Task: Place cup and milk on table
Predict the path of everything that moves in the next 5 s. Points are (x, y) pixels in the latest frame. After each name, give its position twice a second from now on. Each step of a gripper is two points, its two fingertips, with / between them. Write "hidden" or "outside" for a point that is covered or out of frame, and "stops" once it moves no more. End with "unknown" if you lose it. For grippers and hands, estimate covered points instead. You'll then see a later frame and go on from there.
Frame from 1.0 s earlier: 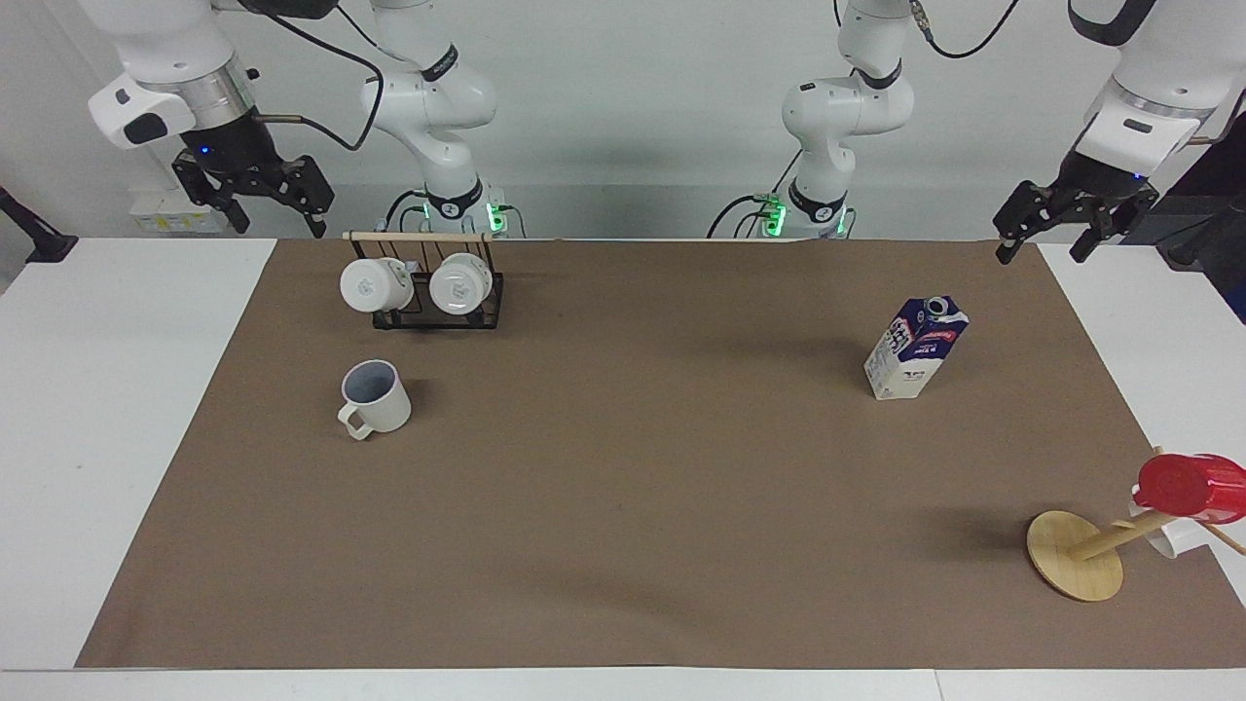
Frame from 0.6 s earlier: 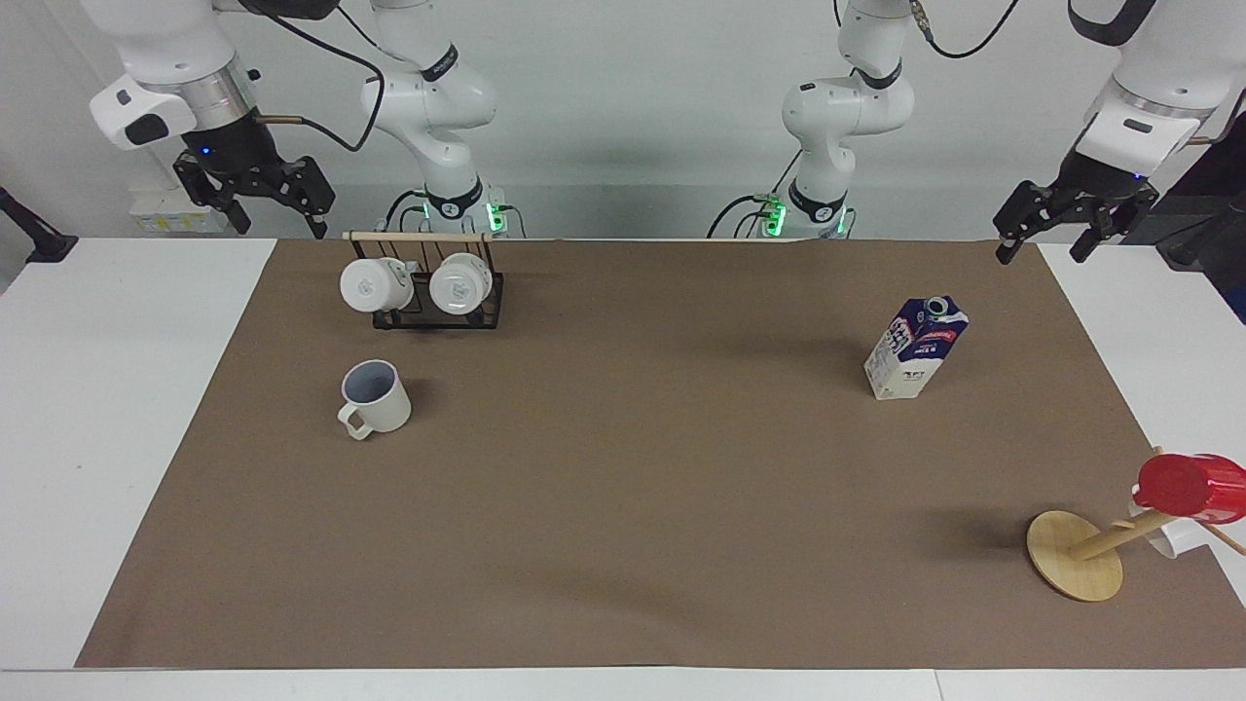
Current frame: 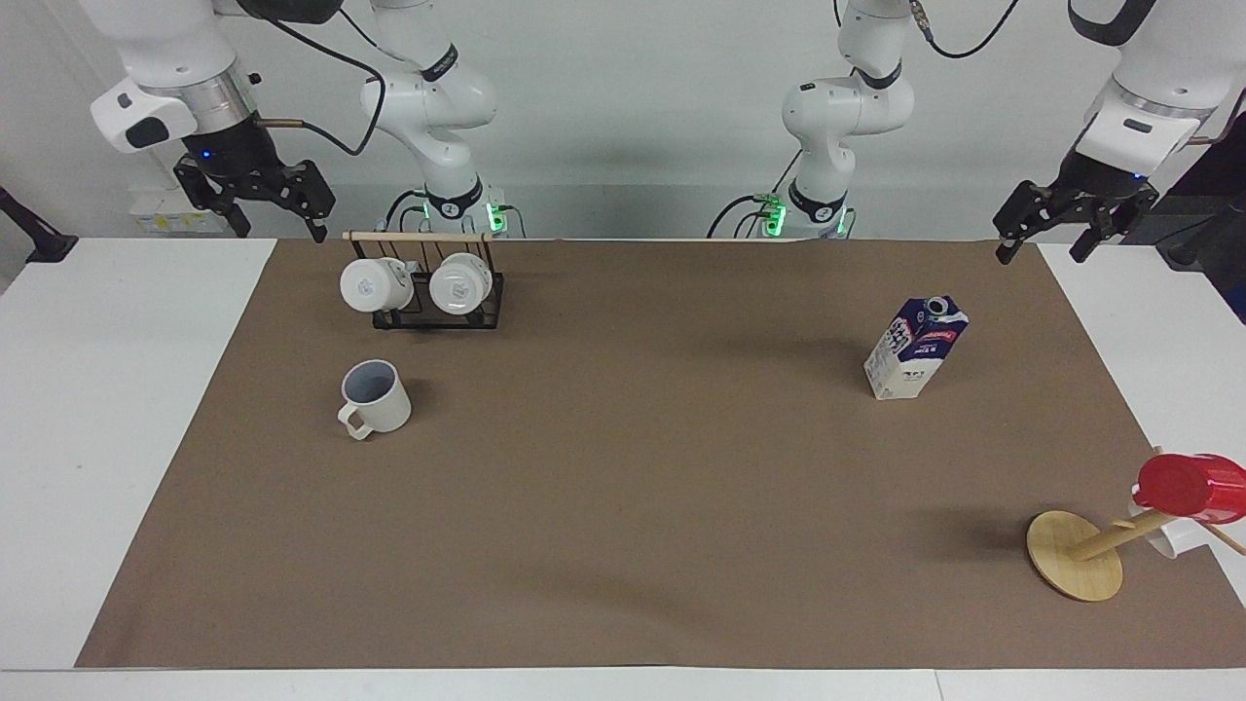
white mug with dark interior: (376, 399) (376, 399) (376, 399) (376, 399) (376, 399) (376, 399) (375, 396) (381, 384) (472, 380) (557, 370) (601, 379)
left gripper: (243, 236)/(319, 241) (250, 253)/(326, 259) (296, 311)/(368, 315) (344, 362)/(408, 361) (364, 379)/(424, 376) (376, 387)/(419, 386) (382, 386)/(407, 390) (391, 372)/(414, 380) (482, 367)/(503, 373) (566, 357)/(586, 363) (612, 365)/(630, 371)
right gripper: (1003, 263)/(1077, 261) (1003, 263)/(1077, 261) (1003, 263)/(1077, 261) (1003, 263)/(1077, 261) (999, 263)/(1074, 261) (1001, 263)/(1076, 261) (1003, 262)/(1077, 259) (1001, 261)/(1075, 257) (997, 259)/(1071, 257) (980, 263)/(1052, 263) (958, 281)/(1027, 280)

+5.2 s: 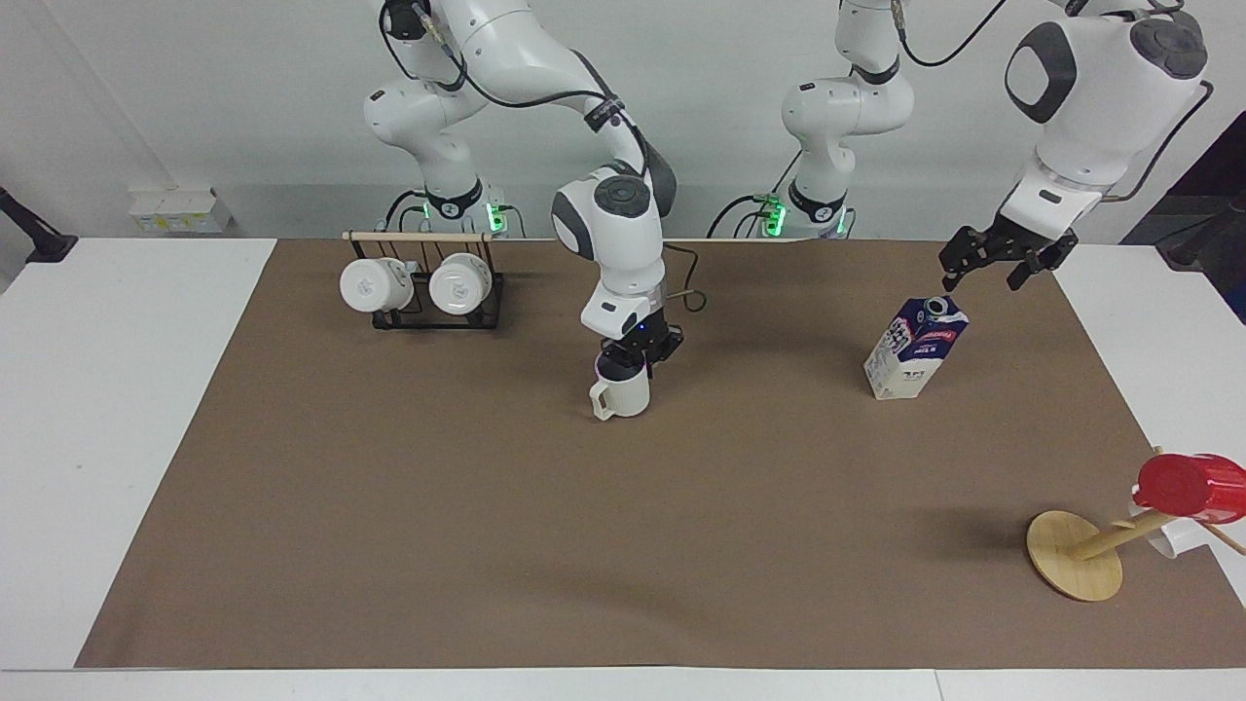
blue and white milk carton: (915, 349) (915, 349) (915, 349) (901, 349) (877, 348) (766, 344) (722, 361) stops
left gripper: (633, 370)/(650, 376) (633, 372)/(674, 370) (594, 361)/(657, 354) (504, 330)/(573, 326) (400, 294)/(470, 296) (314, 281)/(383, 285) (267, 249)/(342, 259) stops
right gripper: (948, 290)/(1014, 288) (925, 317)/(986, 313) (915, 326)/(967, 321) (903, 324)/(947, 317) (878, 321)/(917, 313) (762, 313)/(801, 304) (712, 332)/(755, 324) (713, 324)/(769, 318) (752, 300)/(818, 295) (875, 282)/(945, 280) (945, 264)/(1017, 262)

